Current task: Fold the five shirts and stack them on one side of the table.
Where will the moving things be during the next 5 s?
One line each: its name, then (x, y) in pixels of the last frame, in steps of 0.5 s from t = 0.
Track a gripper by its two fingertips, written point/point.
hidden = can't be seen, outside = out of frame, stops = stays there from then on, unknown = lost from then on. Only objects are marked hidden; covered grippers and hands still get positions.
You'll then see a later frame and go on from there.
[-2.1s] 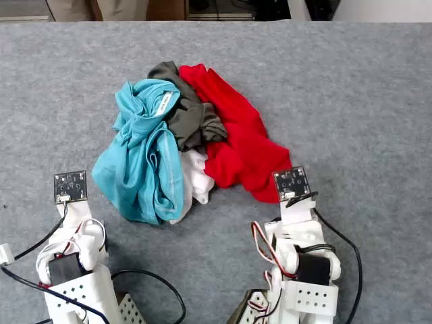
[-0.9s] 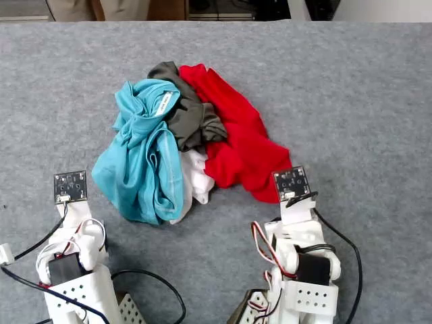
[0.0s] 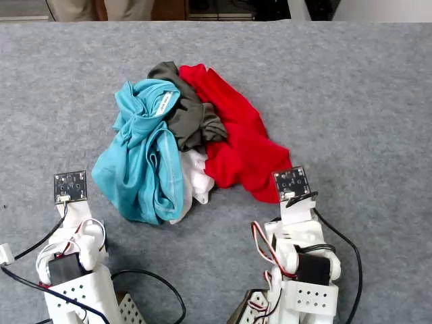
right gripper: (275, 223)/(281, 221) (275, 223)/(281, 221) (275, 223)/(281, 221) (275, 223)/(281, 221) (275, 223)/(281, 221) (275, 223)/(281, 221) (275, 223)/(281, 221) (275, 223)/(281, 221) (277, 217)/(282, 215) (278, 209)/(283, 208) (282, 185)/(288, 184)

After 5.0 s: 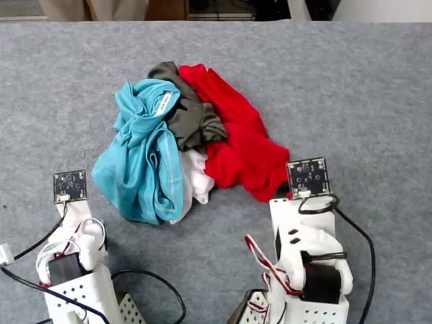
left gripper: (99, 238)/(103, 236) (99, 238)/(103, 236) (99, 238)/(103, 236) (99, 238)/(103, 236) (99, 238)/(103, 236) (96, 237)/(100, 236) (91, 236)/(96, 235) (86, 236)/(91, 234) (85, 234)/(89, 232) (82, 224)/(87, 222) (80, 223)/(85, 220)
right gripper: (282, 185)/(288, 184) (278, 198)/(284, 197) (284, 202)/(290, 201) (285, 198)/(294, 195) (264, 177)/(281, 171) (229, 162)/(249, 152) (186, 152)/(205, 138) (142, 141)/(161, 124) (144, 119)/(154, 111) (150, 83)/(167, 75) (136, 122)/(155, 109)

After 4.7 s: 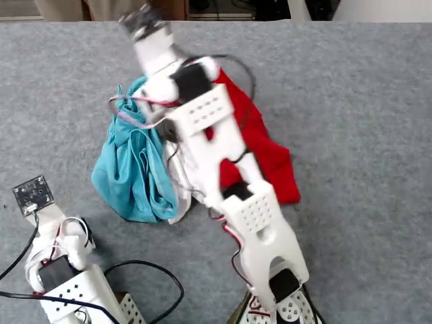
teal shirt: (137, 155) (137, 157) (134, 153) (150, 132) (270, 113) (264, 148) (259, 170) (256, 171) (256, 170) (255, 171) (252, 172)
olive green shirt: (182, 106) (182, 106) (184, 106) (188, 108) (186, 103) (188, 103) (188, 103) (192, 104) (196, 106) (179, 104) (119, 97)
white shirt: (169, 161) (169, 161) (169, 161) (169, 161) (169, 161) (169, 161) (169, 161) (169, 161) (168, 161) (156, 160) (102, 163)
red shirt: (240, 138) (240, 138) (240, 138) (240, 138) (240, 138) (240, 138) (240, 138) (240, 138) (240, 138) (239, 136) (234, 131)
left gripper: (80, 223)/(85, 220) (80, 223)/(84, 220) (80, 223)/(84, 220) (80, 223)/(84, 220) (77, 215)/(82, 212) (73, 168)/(92, 163) (100, 133)/(130, 127) (153, 125)/(187, 118) (173, 127)/(197, 122) (167, 122)/(174, 120) (112, 110)/(119, 108)
right gripper: (144, 99)/(166, 85) (131, 138)/(147, 124) (137, 110)/(143, 105) (190, 55)/(198, 52) (370, 17)/(379, 17) (350, 90)/(358, 90) (329, 150)/(336, 150) (314, 173)/(320, 173) stops

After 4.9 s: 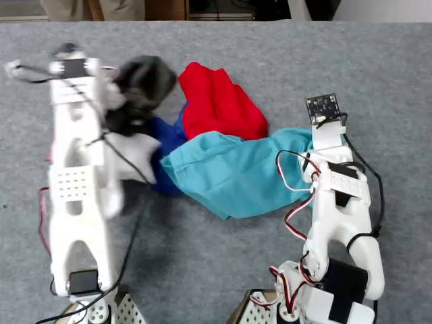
olive green shirt: (132, 94) (66, 108) (27, 117) stops
white shirt: (113, 159) (59, 177) (26, 188) stops
red shirt: (234, 131) (234, 131) (234, 131) (234, 131) (234, 131) (210, 121) (128, 118) (17, 124) (28, 133) (31, 138) (32, 138)
royal blue shirt: (177, 151) (177, 151) (177, 151) (177, 151) (177, 151) (164, 152) (122, 152) (67, 150) (76, 153) stops
left gripper: (112, 110)/(119, 108) outside outside (113, 101)/(149, 90) (179, 128)/(206, 122) (164, 122)/(177, 120) outside outside outside outside (36, 135)/(64, 117)
right gripper: (311, 173)/(318, 172) (309, 172)/(315, 171) (307, 171)/(314, 171) (307, 171)/(314, 171) (307, 171)/(314, 171) (307, 171)/(314, 171) (307, 171)/(314, 171) (307, 171)/(314, 171) (304, 172)/(311, 171) (288, 174)/(294, 171) (270, 162)/(276, 158)

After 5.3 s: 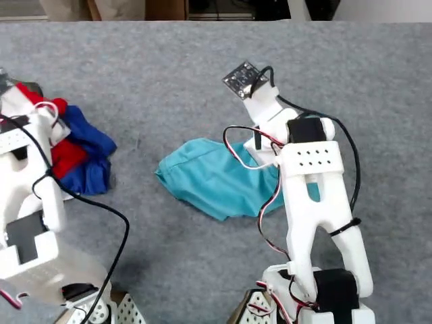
teal shirt: (244, 173) (240, 164) (238, 164) (235, 164) (243, 170) (254, 169) (258, 168) (226, 167) (215, 170) stops
white shirt: (26, 192) (22, 202) (22, 205) stops
red shirt: (32, 138) (4, 157) (7, 158) (9, 160) stops
royal blue shirt: (76, 151) (47, 146) stops
left gripper: (44, 150)/(71, 133) outside outside (93, 154)/(124, 138) (151, 169)/(179, 153) (167, 177)/(190, 167) (176, 164)/(182, 162) (94, 141)/(100, 138) (82, 156)/(88, 154) (91, 161)/(97, 159) (100, 167)/(106, 164)
right gripper: (268, 158)/(274, 154) (246, 140)/(252, 136) (243, 141)/(249, 135) (240, 141)/(246, 135) (271, 154)/(277, 150) (313, 166)/(319, 163) (330, 171)/(336, 169) (338, 169)/(344, 167) (290, 140)/(309, 132) (271, 135)/(291, 127) (251, 129)/(273, 123)

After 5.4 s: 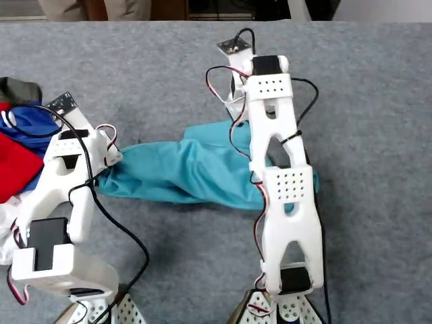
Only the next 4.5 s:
teal shirt: (217, 171) (217, 171) (217, 171) (220, 167) (225, 160) (230, 155) (230, 157) (230, 157) (230, 157) (227, 155)
left gripper: (107, 171)/(113, 168) (107, 171)/(113, 168) (107, 171)/(113, 168) (103, 166)/(112, 159) (95, 157)/(110, 144) (92, 144)/(113, 125) (112, 146)/(132, 123) (122, 147)/(139, 130) (126, 141)/(134, 134) (120, 126)/(126, 121)
right gripper: (236, 124)/(259, 119) (235, 125)/(258, 120) (236, 127)/(249, 124) (251, 121)/(258, 119) (274, 108)/(281, 108) (294, 102)/(300, 102) (294, 110)/(301, 110) stops

